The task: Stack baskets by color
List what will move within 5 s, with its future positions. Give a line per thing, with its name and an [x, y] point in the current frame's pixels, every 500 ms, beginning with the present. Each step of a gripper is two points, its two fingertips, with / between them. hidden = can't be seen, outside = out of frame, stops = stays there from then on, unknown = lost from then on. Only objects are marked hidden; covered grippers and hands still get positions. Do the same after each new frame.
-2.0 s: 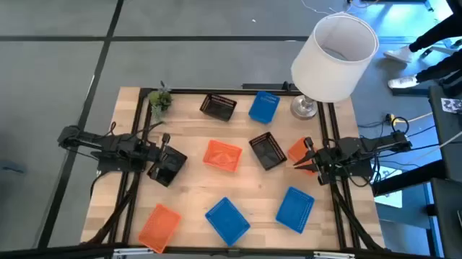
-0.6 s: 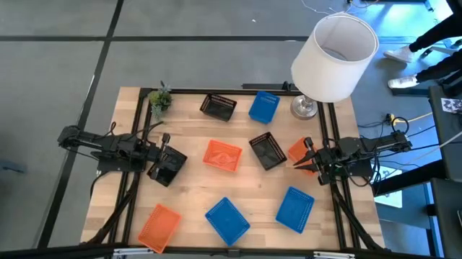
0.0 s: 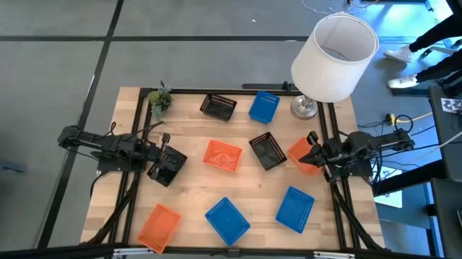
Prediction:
black plastic basket: [268, 151] [268, 151] [268, 151] [268, 151] [268, 151] [267, 152] [265, 155] [263, 159] stops
robot's right gripper: [299, 160]/[299, 160] [291, 149]/[291, 149] [280, 148]/[280, 147] [274, 153]/[278, 150] [273, 140]/[278, 137] [273, 138]/[278, 135] [271, 142]/[275, 139] [271, 141]/[274, 139] [266, 142]/[268, 140] [268, 145]/[270, 144] [262, 147]/[265, 145]

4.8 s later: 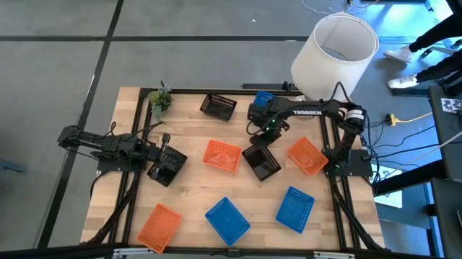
black plastic basket: [261, 161] [261, 161] [262, 161] [256, 148] [237, 117] [223, 96] [229, 107] [220, 98] [225, 103] [228, 108] [229, 111]
black plastic basket: [218, 107] [218, 107] [218, 107] [218, 107] [218, 107] [218, 107] [218, 107] [218, 107] [221, 109] [224, 111] [227, 113]
robot's left gripper: [183, 160]/[181, 164] [183, 160]/[181, 164] [183, 160]/[181, 164] [182, 151]/[182, 155] [178, 133]/[179, 137] [185, 132]/[186, 136] stops
robot's right gripper: [266, 147]/[269, 145] [263, 145]/[265, 144] [264, 149]/[267, 147] [251, 135]/[251, 135] [234, 98]/[234, 97] [219, 81]/[219, 81] [225, 91]/[225, 91] [217, 81]/[217, 81] [222, 88]/[222, 88] [229, 96]/[229, 96] [230, 98]/[231, 96]

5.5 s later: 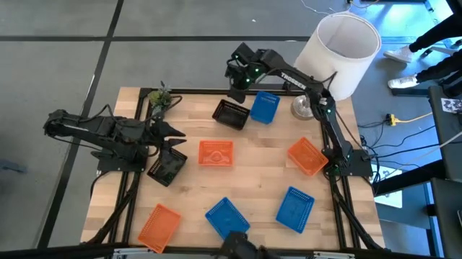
black plastic basket: [167, 166] [167, 166] [167, 166] [167, 166] [167, 166] [167, 166] [167, 166] [165, 166] [163, 166] [175, 147] [190, 124]
robot's left gripper: [186, 136]/[187, 140] [186, 147]/[186, 151] [163, 142]/[164, 144] [165, 155]/[167, 157] [174, 158]/[178, 161] [181, 165]/[185, 169] [182, 164]/[185, 168] [178, 161]/[182, 165] [172, 165]/[176, 169] [174, 164]/[174, 164] [187, 137]/[187, 137]
robot's right gripper: [227, 97]/[228, 94] [235, 98]/[234, 93] [254, 108]/[252, 102] [267, 106]/[266, 99] [267, 106]/[266, 99] [269, 109]/[268, 102] [270, 109]/[268, 102] [270, 109]/[268, 102] [269, 108]/[268, 101] [268, 103]/[267, 97] [272, 81]/[274, 75]

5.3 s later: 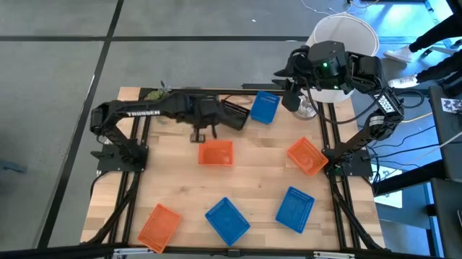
black plastic basket: [231, 114] [231, 114] [228, 115] [220, 115] [220, 113] stops
black plastic basket: [231, 115] [231, 115] [228, 116] [220, 116] [220, 113] [222, 110] stops
black plastic basket: [199, 110] [223, 112] [223, 114] [219, 114] [219, 111] stops
robot's left gripper: [206, 121]/[206, 121] [230, 121]/[230, 121] [230, 126]/[230, 126] [220, 126]/[220, 126] [220, 119]/[220, 119] [226, 114]/[226, 114] [227, 112]/[227, 112] [227, 116]/[227, 116] [222, 115]/[222, 115] stops
robot's right gripper: [273, 80]/[275, 75] [280, 67]/[283, 62] [279, 67]/[283, 62] [279, 67]/[283, 62] [278, 69]/[282, 64] [278, 69]/[282, 64] [277, 75]/[280, 70] stops

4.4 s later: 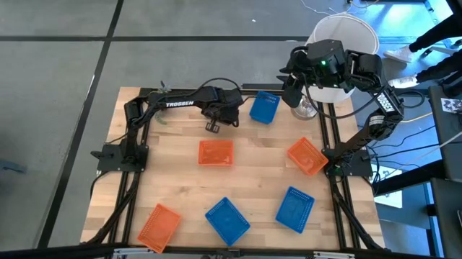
robot's left gripper: [223, 116]/[222, 116] [221, 113]/[220, 115] [218, 110]/[217, 112] [204, 115]/[204, 118] [180, 142]/[181, 145] [163, 181]/[162, 184] [171, 207]/[169, 210] stops
robot's right gripper: [277, 77]/[280, 71] [277, 77]/[280, 71] [279, 81]/[282, 75] [277, 122]/[277, 117] [262, 144]/[261, 139] [259, 149]/[258, 144] [259, 149]/[258, 144] [260, 148]/[259, 143] [261, 146]/[260, 140] stops

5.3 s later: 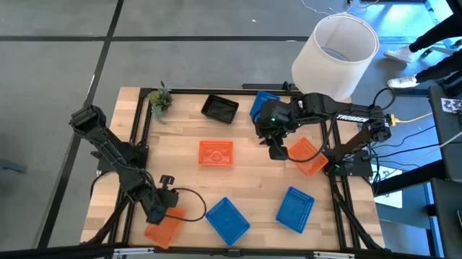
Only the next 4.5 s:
orange plastic basket: [216, 153] [216, 153] [216, 153] [216, 153] [216, 155] [217, 161] stops
orange plastic basket: [165, 224] [178, 217] [200, 180] [217, 150] [218, 152] [218, 161] stops
robot's left gripper: [174, 203]/[173, 206] [178, 199]/[178, 199] [183, 162]/[183, 162] [202, 150]/[202, 150] [202, 153]/[202, 153] [200, 160]/[203, 161] [200, 153]/[202, 154] [202, 153]/[205, 154] [194, 146]/[197, 148] [187, 134]/[189, 135]
robot's right gripper: [261, 144]/[260, 139] [260, 140]/[260, 134] [261, 127]/[262, 122] [262, 116]/[265, 111] [263, 115]/[265, 110] [263, 115]/[265, 109] [261, 117]/[264, 113] [261, 117]/[263, 112] [274, 128]/[276, 124] [289, 152]/[292, 148]

